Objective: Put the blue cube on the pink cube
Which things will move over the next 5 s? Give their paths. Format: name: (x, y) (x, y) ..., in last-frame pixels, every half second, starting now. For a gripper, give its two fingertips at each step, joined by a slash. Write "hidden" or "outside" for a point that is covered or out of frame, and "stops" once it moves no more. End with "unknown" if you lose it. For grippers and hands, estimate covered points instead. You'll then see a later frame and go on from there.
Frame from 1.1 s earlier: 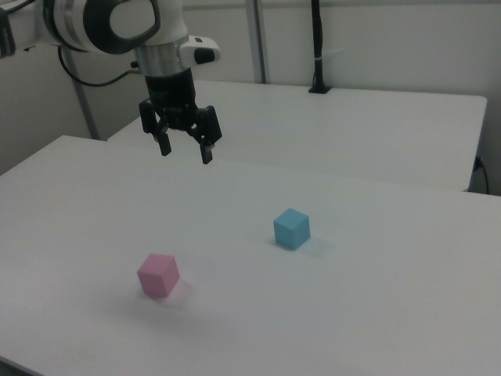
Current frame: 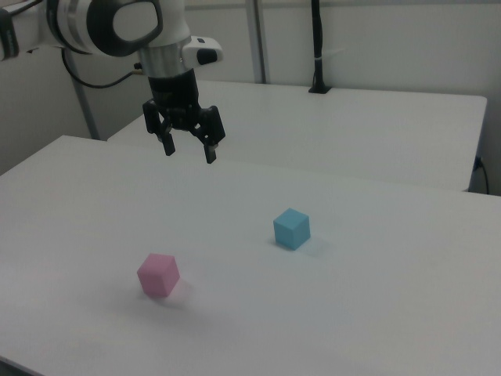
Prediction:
blue cube: (292, 229) (292, 229) (292, 229) (292, 229) (295, 227) (298, 225) (301, 224) (301, 224) (301, 223) (301, 220) (286, 218)
gripper: (211, 161)/(173, 155) (247, 171)/(211, 164) (290, 200)/(256, 193) (306, 224)/(274, 216) (307, 235)/(278, 226) (309, 228)/(281, 218) (305, 221)/(276, 211) (298, 228)/(269, 218) (302, 226)/(274, 217) (309, 223)/(282, 215) (312, 207)/(295, 202)

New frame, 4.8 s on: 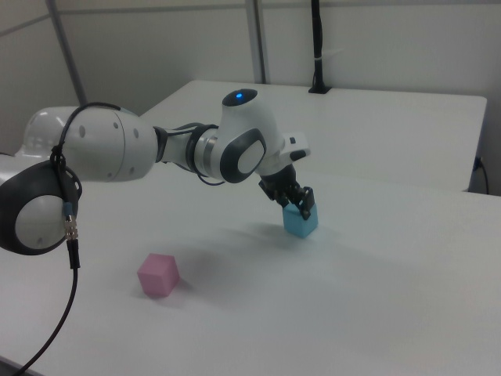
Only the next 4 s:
blue cube: (301, 219) (256, 216) (212, 214) (169, 213) (163, 226) (158, 239) (153, 251) (155, 255) (155, 255)
gripper: (308, 218)/(291, 213) (296, 180)/(278, 175) (216, 186)/(197, 182) (178, 211)/(158, 207) (169, 232)/(147, 230) (159, 243)/(138, 240) (162, 243)/(135, 240) (166, 243)/(130, 239) (163, 235)/(126, 230)

